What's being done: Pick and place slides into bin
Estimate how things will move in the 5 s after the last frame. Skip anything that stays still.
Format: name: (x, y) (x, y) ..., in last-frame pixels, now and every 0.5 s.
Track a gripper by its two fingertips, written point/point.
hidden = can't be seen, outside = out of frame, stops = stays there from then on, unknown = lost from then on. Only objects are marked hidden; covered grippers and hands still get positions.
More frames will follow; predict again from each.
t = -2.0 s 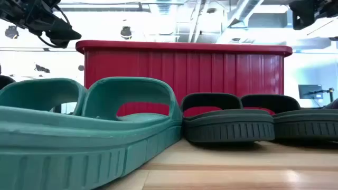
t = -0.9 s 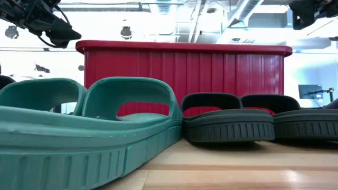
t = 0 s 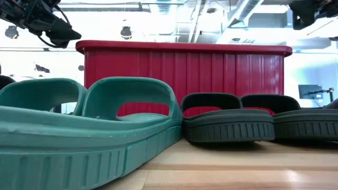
robot's left gripper: (81, 37)/(73, 30) (82, 38)/(75, 32) (90, 12)/outside (92, 6)/outside (88, 3)/outside outside outside outside outside outside outside
robot's right gripper: outside/(288, 7) outside/(288, 7) outside/(285, 7) outside outside outside outside outside outside outside outside

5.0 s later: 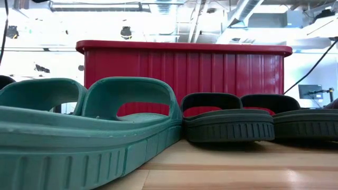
robot's left gripper: outside outside (92, 1)/outside (58, 13)/(47, 2) (61, 18)/(50, 11) (81, 24)/(75, 19) (74, 18)/(63, 9) (47, 20)/(31, 11) (55, 52)/(39, 50) (60, 83)/(47, 88) (73, 81)/(57, 89)

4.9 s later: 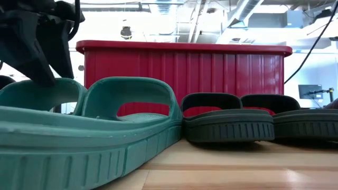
green slide sandal: (33, 115) (33, 115) (32, 111) (39, 73) (88, 22) (141, 2) (141, 8) (138, 22) (138, 39) hidden hidden
black slide sandal: (227, 120) (227, 120) (227, 120) (230, 120) (234, 121) stops
robot's left gripper: (71, 81)/(55, 88) (73, 90)/(55, 101) (74, 100)/(64, 108) (74, 78)/(74, 78) (87, 8)/(87, 8) outside (146, 2)/(146, 2) (142, 31)/(142, 31) (146, 60)/(146, 60) (137, 85)/(137, 85) (133, 95)/(133, 95)

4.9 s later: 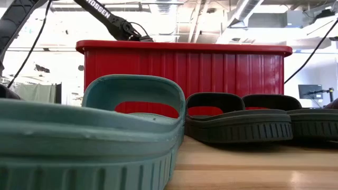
green slide sandal: (95, 137) (95, 137) (95, 137) (95, 137) (95, 137) (95, 137) (95, 137) (95, 137) (95, 137) (95, 137) (90, 122)
robot's left gripper: (135, 94)/(135, 94) (128, 100)/(128, 100) (129, 98)/(128, 101) (132, 93)/(130, 96) (136, 62)/(135, 63) outside outside outside (131, 30)/(120, 20) (140, 75)/(127, 84) (128, 93)/(124, 100)

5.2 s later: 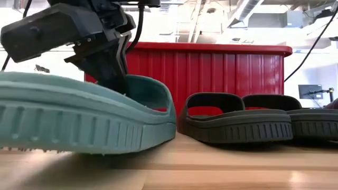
green slide sandal: (87, 115) (143, 36) hidden (151, 13) (152, 33) hidden hidden hidden hidden hidden hidden
robot's left gripper: (127, 95)/(126, 96) (145, 14)/(145, 14) outside (148, 1)/(148, 1) (156, 41)/(156, 41) (159, 64)/(159, 64) (159, 80)/(159, 80) (157, 98)/(157, 98) (151, 101)/(151, 101) (147, 102)/(147, 102) (148, 101)/(148, 103)

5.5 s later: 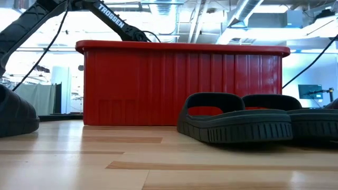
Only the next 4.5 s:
robot's left gripper: (144, 100)/(143, 103) (145, 95)/(145, 99) (148, 96)/(148, 99) (146, 98)/(147, 101) (149, 100)/(150, 102) (150, 95)/(150, 97) (148, 95)/(149, 96) (153, 96)/(152, 97) stops

